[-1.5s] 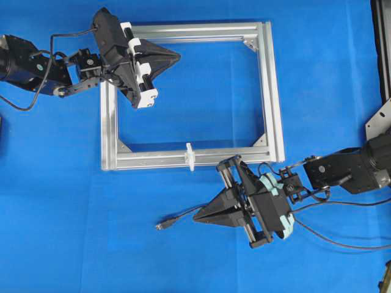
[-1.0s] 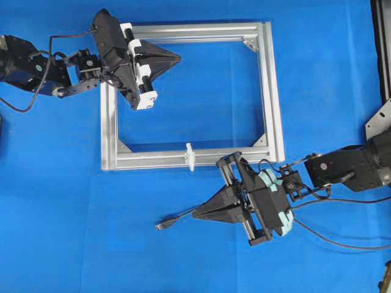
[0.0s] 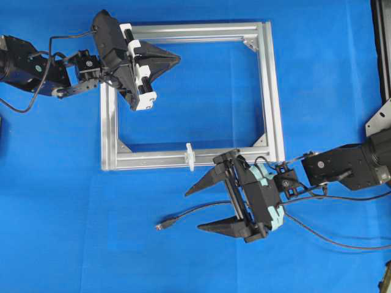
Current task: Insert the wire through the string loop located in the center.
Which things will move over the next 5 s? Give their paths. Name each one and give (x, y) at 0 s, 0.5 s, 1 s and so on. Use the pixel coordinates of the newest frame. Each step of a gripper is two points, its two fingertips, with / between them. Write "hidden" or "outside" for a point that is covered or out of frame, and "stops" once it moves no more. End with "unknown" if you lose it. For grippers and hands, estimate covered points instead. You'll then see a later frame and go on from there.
robot's right gripper: (200, 232)/(187, 194) (191, 230)/(180, 194) (191, 226)/(183, 192) (188, 216)/(185, 202) (186, 208)/(186, 207) (188, 207)/(188, 206) (191, 205)/(191, 204) stops

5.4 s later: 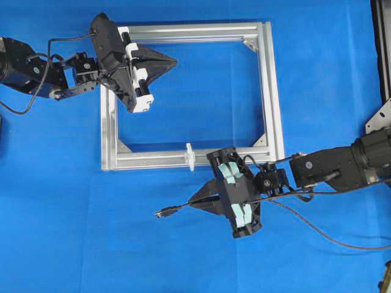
black wire with plug: (277, 203) (288, 195) (298, 187) (304, 178) (303, 167) (301, 163) (301, 163) (301, 163) (301, 163) (300, 163) (292, 166)
robot's right gripper: (191, 205)/(190, 204) (212, 199)/(211, 198) (240, 189)/(240, 188) (235, 167)/(235, 166) (234, 154)/(234, 153) (234, 154)/(234, 152) (233, 154)/(233, 153) (233, 153)/(233, 152) (233, 154)/(233, 153) (233, 154)/(233, 153) (216, 155)/(216, 154)

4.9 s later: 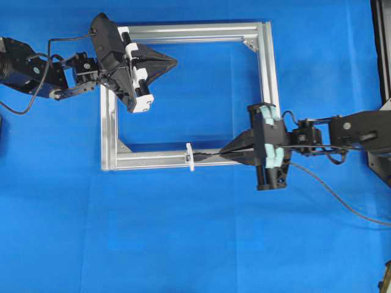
black wire with plug: (294, 165) (281, 172) (278, 173) stops
robot's left gripper: (175, 62)/(176, 65) (175, 62)/(176, 64) (176, 62)/(176, 65) (179, 91)/(180, 93) (171, 148)/(171, 151) (170, 153)/(170, 156) (170, 138)/(168, 176) (170, 137)/(168, 178) (168, 140)/(166, 179) stops
robot's right gripper: (221, 155)/(221, 154) (195, 156)/(195, 155) (192, 157)/(192, 156) stops

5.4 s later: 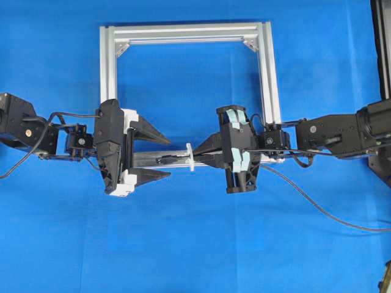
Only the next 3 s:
black wire with plug: (278, 173) (278, 173) (278, 172) (275, 174) (263, 181) (242, 191) (235, 193)
robot's left gripper: (168, 141)/(167, 177) (167, 154)/(167, 160) (167, 154)/(167, 160) (167, 153)/(167, 159) (141, 150)/(141, 156) (99, 145)/(99, 151) (89, 144)/(88, 150)
robot's right gripper: (192, 157)/(192, 156) (192, 156)/(192, 155) (192, 160)/(192, 151) (192, 177)/(192, 136) (196, 178)/(195, 137) stops

